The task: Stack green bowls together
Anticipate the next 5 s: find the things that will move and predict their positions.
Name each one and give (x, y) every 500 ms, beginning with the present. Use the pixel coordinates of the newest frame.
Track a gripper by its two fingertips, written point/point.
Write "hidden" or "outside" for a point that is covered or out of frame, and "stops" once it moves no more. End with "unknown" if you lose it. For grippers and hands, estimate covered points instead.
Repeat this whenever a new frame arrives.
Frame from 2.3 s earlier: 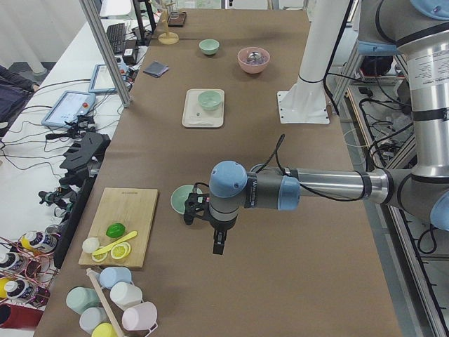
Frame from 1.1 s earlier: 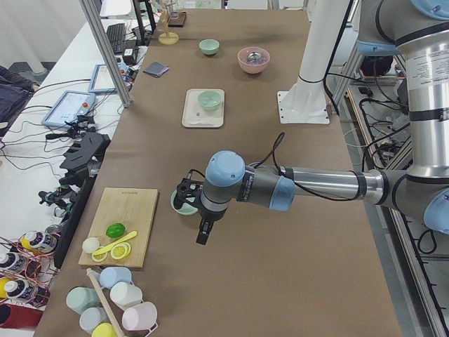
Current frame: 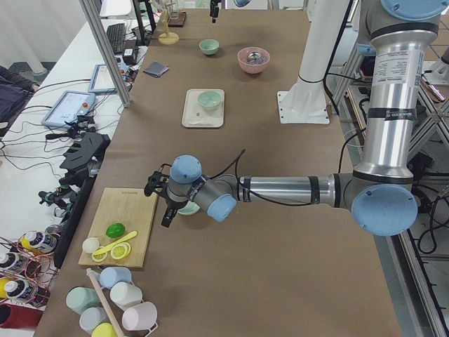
green bowl: (187, 199) (187, 199) (187, 199) (187, 199) (185, 182) (183, 163) (188, 142) (196, 120) (205, 98) (207, 95) (209, 96)
robot's left gripper: (168, 223)/(178, 203) (174, 225)/(179, 206) (180, 221)/(184, 208) (182, 216)/(184, 210) (183, 211)/(183, 211) (180, 183)/(181, 182) (190, 138)/(190, 137) (202, 108)/(202, 107) (207, 102)/(207, 102) (210, 103)/(210, 102) (210, 105)/(210, 104)

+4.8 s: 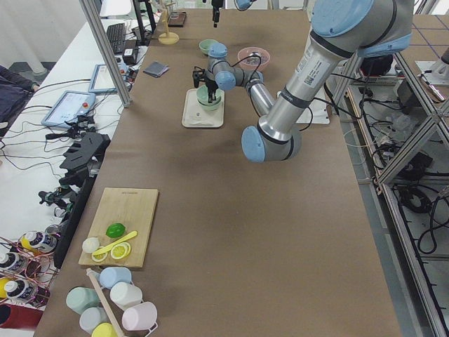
robot's left gripper: (210, 104)/(210, 103) (210, 106)/(210, 105) (211, 106)/(211, 106) (211, 106)/(211, 106) (211, 107)/(211, 106) (211, 107)/(211, 107) (211, 107)/(211, 104) (210, 109)/(210, 96) (198, 133)/(202, 119) (178, 187)/(189, 170) (178, 244)/(193, 222)

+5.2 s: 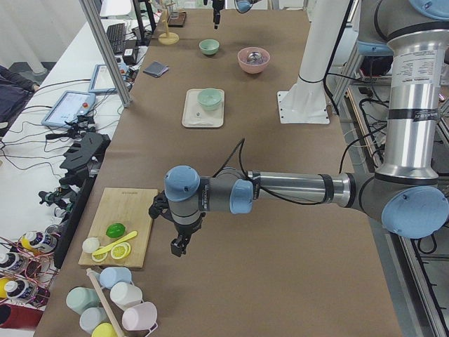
green bowl: (209, 47) (209, 47) (209, 47) (209, 47) (210, 47) (211, 47) (207, 45) (200, 41) (198, 52) (197, 64) (200, 75)
robot's left gripper: (183, 251)/(197, 228) (193, 252)/(207, 229) (194, 252)/(208, 229) (194, 252)/(208, 229) (193, 251)/(207, 228) (193, 251)/(207, 228) (194, 253)/(208, 230) (199, 257)/(212, 233) (203, 260)/(216, 237) (205, 263)/(218, 239) (207, 264)/(220, 240)
robot's right gripper: (214, 26)/(212, 20) (211, 30)/(210, 23) (207, 37)/(207, 31) (208, 39)/(208, 35) (209, 40)/(208, 36) (209, 40)/(209, 39) (208, 40)/(208, 39) (199, 34)/(199, 34) (190, 39)/(191, 39) (194, 53)/(194, 52) (203, 70)/(204, 70)

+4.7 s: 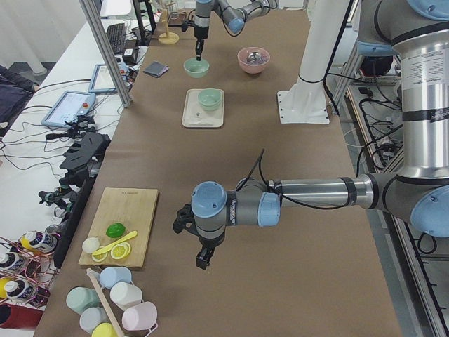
green bowl: (196, 67) (202, 78) (207, 89) (209, 93) stops
robot's right gripper: (197, 59)/(197, 58) (206, 75)/(206, 75) (209, 82)/(209, 81) (208, 85)/(208, 85) (209, 86)/(209, 86) (210, 87)/(210, 86) (209, 88)/(209, 84) (203, 85)/(205, 76) (194, 70)/(194, 61) (192, 46)/(191, 38) (210, 26)/(210, 18)

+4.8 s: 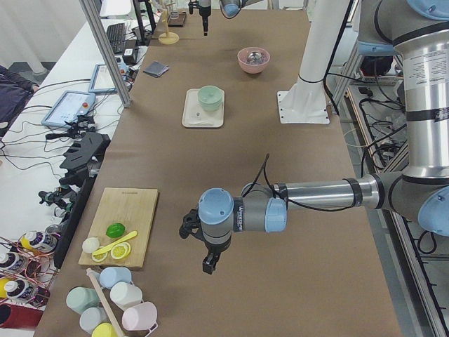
robot's right gripper: (204, 34)/(203, 25) (217, 17)/(216, 9) (227, 9)/(225, 1) (231, 8)/(230, 1) stops

